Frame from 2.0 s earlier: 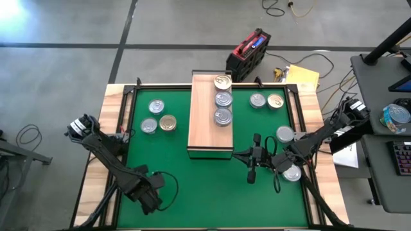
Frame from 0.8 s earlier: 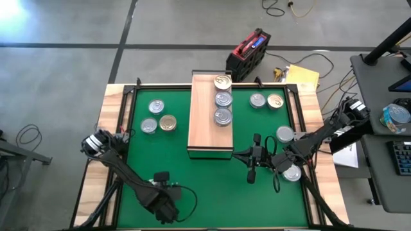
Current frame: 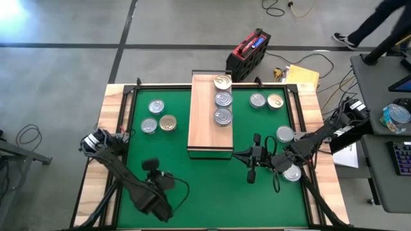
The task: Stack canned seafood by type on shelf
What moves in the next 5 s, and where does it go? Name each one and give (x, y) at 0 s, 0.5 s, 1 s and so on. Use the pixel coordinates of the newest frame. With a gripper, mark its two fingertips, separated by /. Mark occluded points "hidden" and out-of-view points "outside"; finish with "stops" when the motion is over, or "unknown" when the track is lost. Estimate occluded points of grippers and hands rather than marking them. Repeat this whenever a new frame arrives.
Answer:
robot's left gripper: (160, 173)/(160, 173) (161, 170)/(161, 170) (155, 173)/(155, 173) (150, 173)/(150, 173) (144, 183)/(144, 183) (143, 188)/(143, 188) (145, 188)/(145, 188) (148, 191)/(148, 191) (148, 192)/(148, 192) (148, 193)/(148, 193) (151, 197)/(151, 197)
robot's right gripper: (232, 154)/(232, 154) (227, 155)/(227, 155) (202, 160)/(202, 160) (183, 174)/(183, 173) (164, 186)/(164, 186) (156, 192)/(156, 192) (156, 187)/(156, 187) (159, 187)/(159, 187) (161, 188)/(161, 188) (164, 189)/(164, 189) (165, 190)/(165, 189)

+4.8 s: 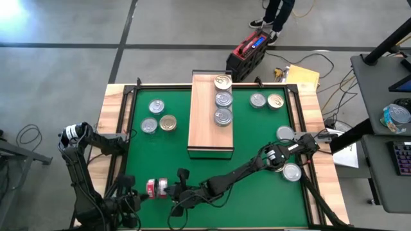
robot's left gripper: (149, 196)/(149, 196) (155, 192)/(155, 192) (158, 192)/(158, 192) stops
robot's right gripper: (164, 190)/(164, 189) (165, 190)/(165, 189) (165, 191)/(165, 191) (165, 192)/(165, 192) (168, 191)/(168, 191) (173, 195)/(173, 195) (173, 198)/(173, 198) (170, 198)/(173, 193) (165, 201)/(173, 185) stops

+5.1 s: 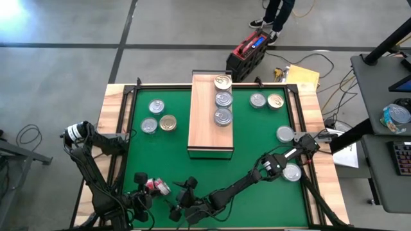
silver can with pink label: (163, 187) (163, 187) (163, 187) (163, 186) (163, 186) (162, 184) (163, 184) (174, 184) (194, 170) (217, 150) (235, 134)
robot's left gripper: (160, 191)/(160, 191) (160, 189)/(160, 189) (160, 187)/(160, 187) (160, 186)/(160, 186) (160, 186)/(160, 186) (160, 188)/(160, 188) (160, 188)/(160, 188) (157, 192)/(157, 192) (157, 188)/(157, 188) (161, 184)/(161, 184) (167, 172)/(167, 172)
robot's right gripper: (163, 199)/(172, 183) (163, 198)/(171, 183) (162, 194)/(170, 179) (161, 194)/(169, 178) (161, 192)/(168, 179) (163, 190)/(165, 184) (165, 189)/(167, 183) (174, 193)/(176, 187) (199, 180)/(200, 174) (222, 156)/(223, 151) (240, 140)/(241, 135)

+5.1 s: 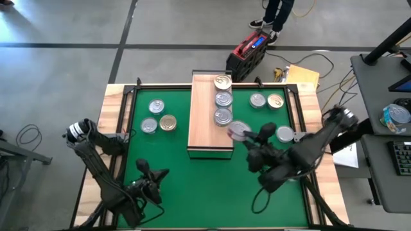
silver can with pink label: (239, 131) (243, 132) (241, 130) (237, 129) (236, 134) (235, 136) (231, 137) stops
robot's left gripper: (169, 170)/(169, 170) (174, 158)/(174, 158) (175, 142)/(175, 142) stops
robot's right gripper: (243, 138)/(244, 133) (249, 137)/(250, 132) (243, 137)/(243, 132) (241, 136)/(241, 131) (241, 139)/(240, 134) (240, 141)/(239, 137) (236, 142)/(235, 138) stops

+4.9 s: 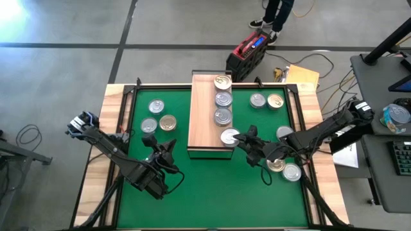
robot's right gripper: (235, 143)/(233, 137) (234, 144)/(232, 136) (234, 143)/(232, 135) (232, 145)/(230, 137) (231, 146)/(230, 138) (231, 142)/(232, 133) (245, 130)/(245, 130) (244, 135)/(244, 135) (241, 136)/(241, 136) (237, 138)/(237, 138) (234, 138)/(234, 138)

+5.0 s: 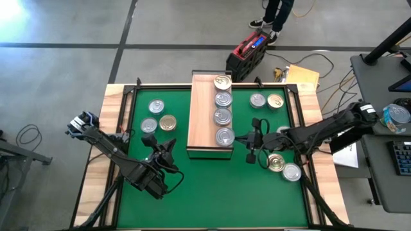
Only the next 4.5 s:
robot's left gripper: (175, 138)/(175, 138) (175, 138)/(175, 138) (175, 138)/(175, 138) (169, 136)/(169, 136) (164, 131)/(164, 131) (169, 140)/(169, 140) (165, 141)/(165, 141) (162, 137)/(162, 137) (169, 132)/(169, 132) (170, 126)/(170, 126)
robot's right gripper: (234, 138)/(234, 138) (233, 137)/(233, 137) (235, 134)/(235, 134) (242, 118)/(242, 118) (243, 109)/(243, 109) (238, 116)/(238, 116) (237, 123)/(237, 123) stops

